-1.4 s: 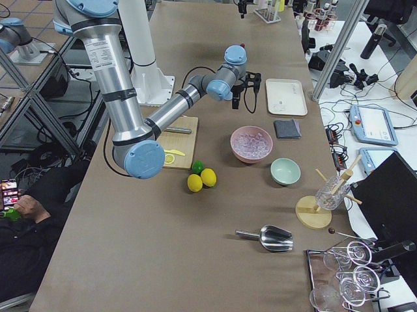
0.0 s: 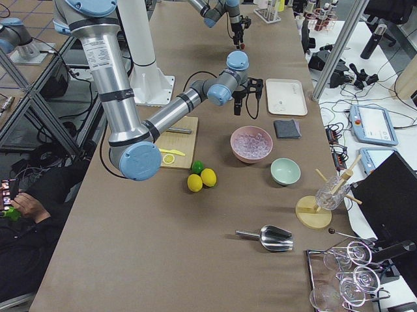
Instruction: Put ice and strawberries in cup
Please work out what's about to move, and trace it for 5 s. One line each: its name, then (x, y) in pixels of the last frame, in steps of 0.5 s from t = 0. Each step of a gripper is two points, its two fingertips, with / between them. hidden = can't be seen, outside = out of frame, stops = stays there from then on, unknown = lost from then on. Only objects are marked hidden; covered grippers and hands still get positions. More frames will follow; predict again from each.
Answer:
red strawberry: (242, 46) (242, 46) (245, 44) (248, 42) (251, 40) hidden hidden hidden hidden hidden hidden
robot's left gripper: (241, 42)/(237, 48) (241, 44)/(239, 48) (242, 44)/(241, 46) (244, 41)/(243, 42) (248, 43)/(248, 44) (240, 56)/(240, 58) (224, 73)/(224, 75) (223, 79)/(223, 80) (225, 81)/(224, 83) (227, 80)/(227, 82) (227, 77)/(227, 83)

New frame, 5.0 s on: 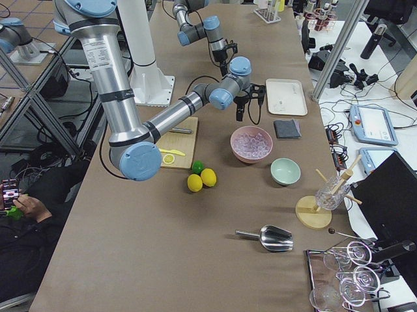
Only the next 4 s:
robot's left gripper: (227, 77)/(227, 82) (245, 61)/(243, 67) (258, 44)/(256, 51) (257, 20)/(255, 28) outside outside outside stops
robot's right gripper: (243, 105)/(241, 120) (245, 107)/(244, 122) (251, 123)/(252, 140) (255, 169)/(259, 189) (246, 199)/(249, 223) (241, 205)/(242, 229) stops

